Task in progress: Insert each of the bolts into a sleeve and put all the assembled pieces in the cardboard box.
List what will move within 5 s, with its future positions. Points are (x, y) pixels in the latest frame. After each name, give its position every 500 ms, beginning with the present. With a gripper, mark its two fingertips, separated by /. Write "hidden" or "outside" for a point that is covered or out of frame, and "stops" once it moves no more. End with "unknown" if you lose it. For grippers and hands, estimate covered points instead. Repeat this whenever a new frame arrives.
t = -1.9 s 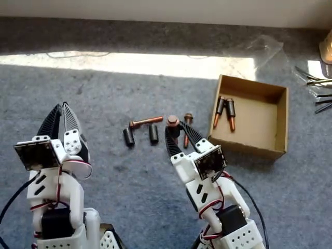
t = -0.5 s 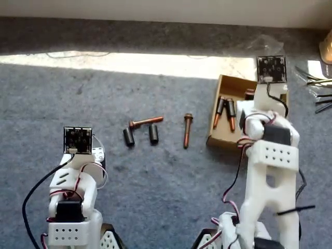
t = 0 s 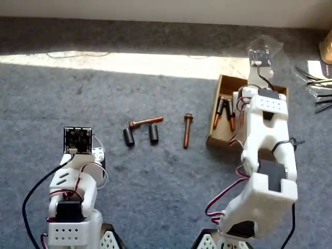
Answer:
black sleeve: (154, 134) (154, 134) (154, 134) (154, 134) (154, 134) (154, 134) (156, 133) (160, 132) (159, 133) (160, 133) (161, 128)
left gripper: (86, 141)/(91, 141) (86, 141)/(91, 141) (86, 141)/(90, 141) (83, 141)/(87, 141) (78, 141)/(83, 140) stops
right gripper: (238, 106)/(248, 106) (236, 107)/(248, 107) (227, 94)/(243, 93) (197, 85)/(213, 81) (169, 106)/(183, 100) (151, 123)/(165, 116) (150, 135)/(164, 128) (155, 133)/(169, 128) (154, 134)/(163, 130) (155, 134)/(164, 129) (156, 129)/(166, 124)

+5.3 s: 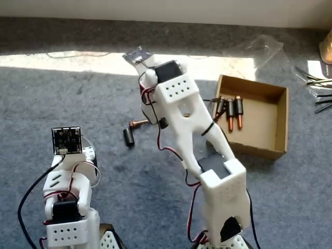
black sleeve: (162, 120) (185, 127) (208, 134) (226, 141) (225, 144) (229, 143) stops
left gripper: (76, 141)/(80, 140) (76, 141)/(81, 140) (77, 140)/(82, 139) (80, 139)/(85, 139) (93, 138)/(98, 139) (99, 135)/(104, 136) (113, 132)/(119, 134) (138, 129)/(145, 134) (164, 127)/(172, 134) (176, 124)/(186, 131) (183, 120)/(197, 128)
right gripper: (157, 121)/(167, 117) (179, 128)/(190, 124) (201, 135)/(214, 132) (219, 140)/(233, 138) (218, 142)/(232, 141) (222, 140)/(236, 141) stops

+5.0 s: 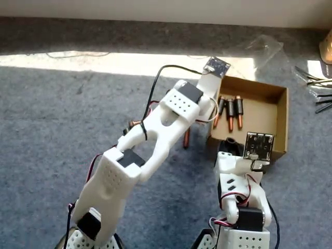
copper bolt: (187, 131) (189, 132) (190, 132) (189, 132) (188, 131) (188, 131) (187, 132) (185, 132) (181, 132) (176, 130) (175, 120)
left gripper: (183, 120)/(197, 128) (182, 121)/(197, 126) (181, 122)/(196, 126) (181, 123)/(195, 127) (181, 123)/(194, 127) (181, 123)/(195, 128) (179, 123)/(192, 126) (176, 123)/(189, 125) (175, 123)/(184, 124) (174, 121)/(181, 123) (175, 111)/(181, 114)

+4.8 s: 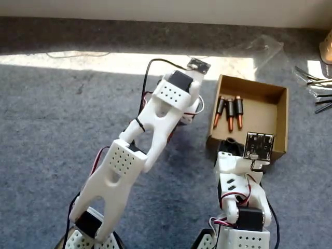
black sleeve: (230, 145) (230, 145) (226, 142) (188, 140) (161, 133) (161, 131) (161, 136) (161, 136) (169, 131) stops
copper bolt: (174, 127) (175, 110) (154, 106) (132, 105) (110, 100) (116, 86) (144, 84) (143, 80) (161, 91) (168, 103) (168, 104)
left gripper: (174, 118)/(181, 121) (175, 101)/(182, 104) (155, 95)/(163, 101) (130, 95)/(139, 100) (109, 93)/(119, 96) (112, 80)/(124, 84) (139, 77)/(151, 83) (136, 74)/(150, 78) (154, 87)/(169, 90) (161, 100)/(175, 104) (161, 100)/(175, 104)
right gripper: (223, 142)/(237, 143) (223, 142)/(237, 143) (219, 139)/(232, 139) (182, 136)/(195, 133) (154, 131)/(167, 125) (153, 130)/(165, 122) (154, 134)/(165, 127) (154, 133)/(166, 127) (161, 130)/(174, 123) stops

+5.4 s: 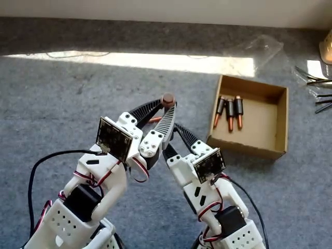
copper bolt: (168, 104) (168, 105) (168, 111) (168, 117) (168, 121) (168, 124) (168, 128) (168, 131) (169, 132) (169, 132) (171, 133)
left gripper: (161, 101)/(175, 104) (161, 101)/(175, 105) (162, 105)/(175, 108) (163, 112)/(176, 114) (163, 115)/(176, 117) (163, 117)/(175, 120) (162, 118)/(177, 122) (159, 114)/(180, 122) (137, 109)/(161, 116) (101, 103)/(128, 105) (88, 109)/(113, 108)

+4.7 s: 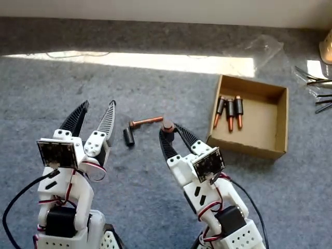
black sleeve: (169, 134) (173, 134) (205, 131) (239, 124) (258, 109) hidden hidden hidden (248, 111) stops
copper bolt: (169, 132) (173, 133) (205, 130) (240, 122) (258, 107) hidden (248, 119) stops
left gripper: (87, 101)/(114, 101) (89, 114)/(113, 114) (74, 123)/(81, 121) (71, 125)/(75, 123) (75, 130)/(80, 127) stops
right gripper: (161, 130)/(174, 124) (166, 130)/(179, 124) (199, 126)/(212, 123) (232, 117)/(247, 117) (250, 104)/(265, 105) (247, 110)/(259, 111) (244, 111)/(255, 111) (244, 107)/(258, 108) (244, 103)/(260, 104) (208, 108)/(226, 104) (181, 112)/(200, 105)

